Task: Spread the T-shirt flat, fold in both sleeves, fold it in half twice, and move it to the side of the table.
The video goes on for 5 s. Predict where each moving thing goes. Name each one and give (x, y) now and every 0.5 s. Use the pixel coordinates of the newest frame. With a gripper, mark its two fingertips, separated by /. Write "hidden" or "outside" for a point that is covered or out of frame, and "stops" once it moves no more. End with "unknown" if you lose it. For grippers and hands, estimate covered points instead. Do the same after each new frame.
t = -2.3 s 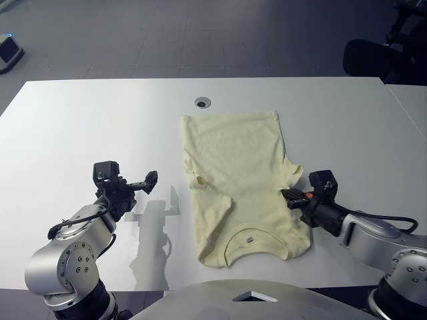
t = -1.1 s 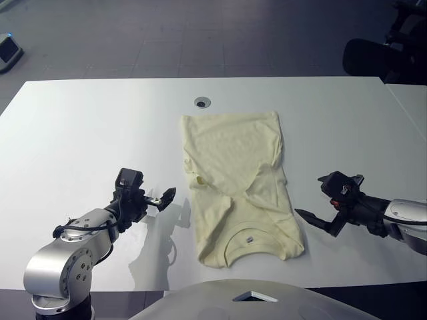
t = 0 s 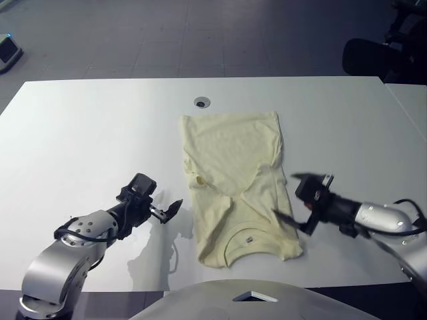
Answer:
pale yellow T-shirt: (238, 189) (238, 189) (238, 191) (238, 191) (234, 193) (228, 208) (229, 204) (229, 193) (229, 184) (229, 180) (230, 177)
left gripper: (183, 199)/(149, 179) (181, 244)/(171, 204) (202, 254)/(204, 217) (206, 247)/(209, 230) (198, 246)/(199, 243) (191, 267)/(193, 265) (191, 247)/(191, 243) (192, 190)/(192, 187) (192, 155)/(192, 153) (189, 143)/(187, 140) (188, 139)/(183, 131)
right gripper: (273, 211)/(291, 175) (320, 227)/(318, 187) (294, 247)/(283, 212) (288, 244)/(277, 223) (284, 235)/(282, 231) (286, 260)/(283, 249) (287, 230)/(287, 218) (270, 187)/(273, 176) (258, 159)/(261, 150) (259, 145)/(264, 138) (258, 134)/(266, 124)

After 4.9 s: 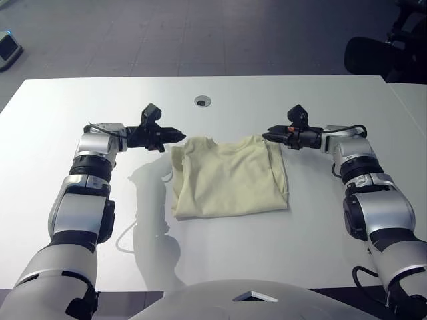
pale yellow T-shirt: (230, 177) (230, 177) (230, 177) (218, 174) (213, 173) (212, 173) (213, 175) (213, 175) (212, 178) (212, 180) (211, 183)
left gripper: (186, 137)/(182, 132) (197, 150)/(185, 129) (193, 201)/(186, 167) (185, 157)/(184, 124) (173, 136)/(168, 97) (164, 230)/(162, 187) (178, 234)/(180, 200) (184, 216)/(183, 198) (185, 216)/(184, 204) (186, 219)/(186, 212) (186, 223)/(188, 219)
right gripper: (262, 135)/(268, 129) (246, 128)/(259, 104) (256, 147)/(264, 116) (251, 183)/(246, 148) (261, 183)/(261, 145) (283, 238)/(284, 194) (284, 267)/(279, 221) (279, 263)/(272, 219) (272, 246)/(265, 212) (266, 227)/(259, 205) (259, 208)/(253, 197)

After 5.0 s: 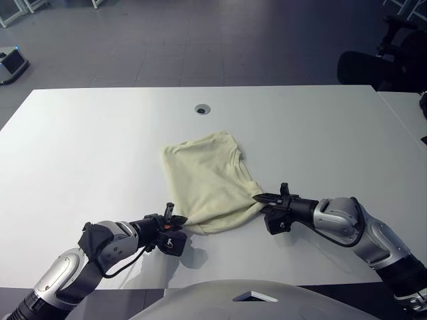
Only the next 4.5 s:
pale yellow T-shirt: (211, 183) (225, 202) (230, 224) (228, 208) (228, 201) (230, 192) (230, 189) (231, 189) (281, 173) (344, 153)
left gripper: (186, 223)/(188, 219) (189, 237)/(191, 233) (190, 260)/(189, 252) (192, 211)/(189, 203) (196, 185)/(193, 177) (195, 158)/(190, 149) (205, 156)/(195, 137) (194, 112)/(171, 92) (183, 93)/(151, 80) (173, 84)/(134, 78)
right gripper: (259, 208)/(253, 197) (273, 236)/(270, 230) (281, 254)/(280, 243) (268, 207)/(270, 197) (261, 187)/(265, 179) (265, 173)/(268, 166) (232, 166)/(237, 144) (223, 194)/(227, 165) (271, 174)/(291, 154) (332, 141)/(371, 134)

